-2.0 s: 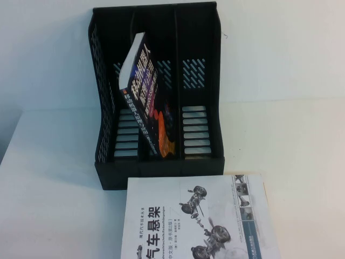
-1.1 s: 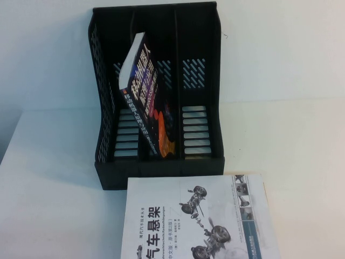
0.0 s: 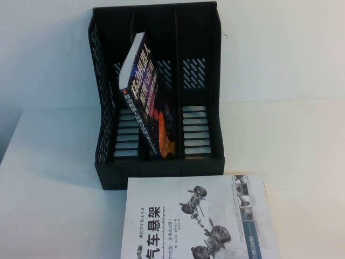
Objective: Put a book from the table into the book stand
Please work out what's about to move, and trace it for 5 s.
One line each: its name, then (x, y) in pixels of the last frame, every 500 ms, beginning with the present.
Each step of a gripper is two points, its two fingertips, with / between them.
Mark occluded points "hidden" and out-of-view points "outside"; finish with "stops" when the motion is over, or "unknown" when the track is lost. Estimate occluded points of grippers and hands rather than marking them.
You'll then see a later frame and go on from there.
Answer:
robot's left gripper: outside outside outside outside outside outside outside (36, 210)/(36, 210) (64, 205)/(64, 205) (82, 223)/(82, 223) (84, 221)/(84, 221)
robot's right gripper: outside outside outside outside outside outside outside outside (307, 219)/(307, 219) (282, 228)/(282, 228) (287, 229)/(287, 229)

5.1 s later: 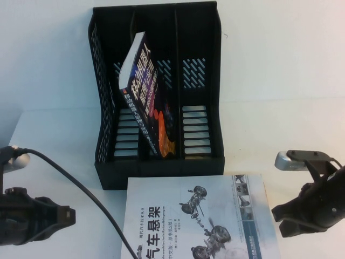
white book with car suspension cover: (198, 227) (191, 224) (188, 225) (185, 225) (180, 226) (174, 226) (169, 227) stops
robot's left gripper: (84, 221)/(84, 221) (84, 217)/(84, 217) (83, 213)/(83, 213) (83, 213)/(83, 213) (83, 213)/(83, 213) (83, 214)/(85, 214) (85, 237)/(99, 231) (93, 225)/(100, 214) (87, 219)/(97, 207) (106, 230)/(118, 216) (118, 233)/(128, 219)
robot's right gripper: (285, 229)/(285, 229) (268, 223)/(268, 223) (266, 223)/(266, 223) (271, 229)/(271, 229) (258, 235)/(258, 235) (250, 235)/(250, 235) (291, 193)/(291, 193) (331, 176)/(331, 176) (339, 199)/(339, 199) stops

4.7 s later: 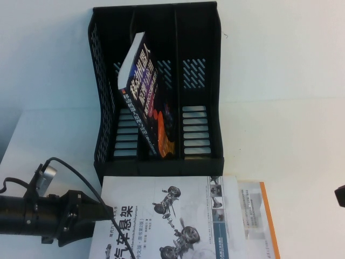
white book with car suspension cover: (169, 227) (169, 227) (169, 227) (170, 227) (172, 225) (160, 212) (128, 186) (92, 140) (51, 86) (33, 62) (37, 33)
robot's left gripper: (111, 230)/(122, 216) (118, 231)/(128, 218) (119, 230)/(128, 218) (119, 229)/(126, 219) (124, 224)/(126, 221) (120, 208)/(122, 205) (101, 179)/(104, 177) (52, 107)/(58, 106) outside outside outside
robot's right gripper: (340, 198)/(340, 198) (340, 194)/(340, 194) (339, 188)/(339, 188) (339, 183)/(339, 183) (339, 178)/(339, 178) (339, 178)/(339, 178) (341, 179)/(341, 179) (343, 179)/(343, 179) (344, 194)/(344, 194) (344, 193)/(344, 193) (344, 190)/(344, 190)

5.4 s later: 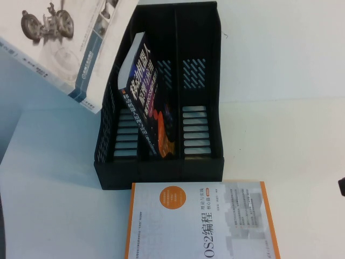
white book with car suspension cover: (42, 3) (46, 13) (49, 23) (53, 33) (71, 53) (89, 72) (108, 91) (112, 92) (117, 93) stops
robot's left gripper: outside outside outside outside (82, 7)/(88, 5) (98, 26)/(104, 24) (87, 23)/(113, 19) outside outside outside outside
robot's right gripper: (344, 187)/(344, 187) (344, 193)/(344, 193) (344, 191)/(344, 191) (344, 183)/(344, 183) (342, 182)/(342, 182) (342, 180)/(342, 180) (342, 180)/(342, 180) (344, 186)/(344, 186) outside outside outside

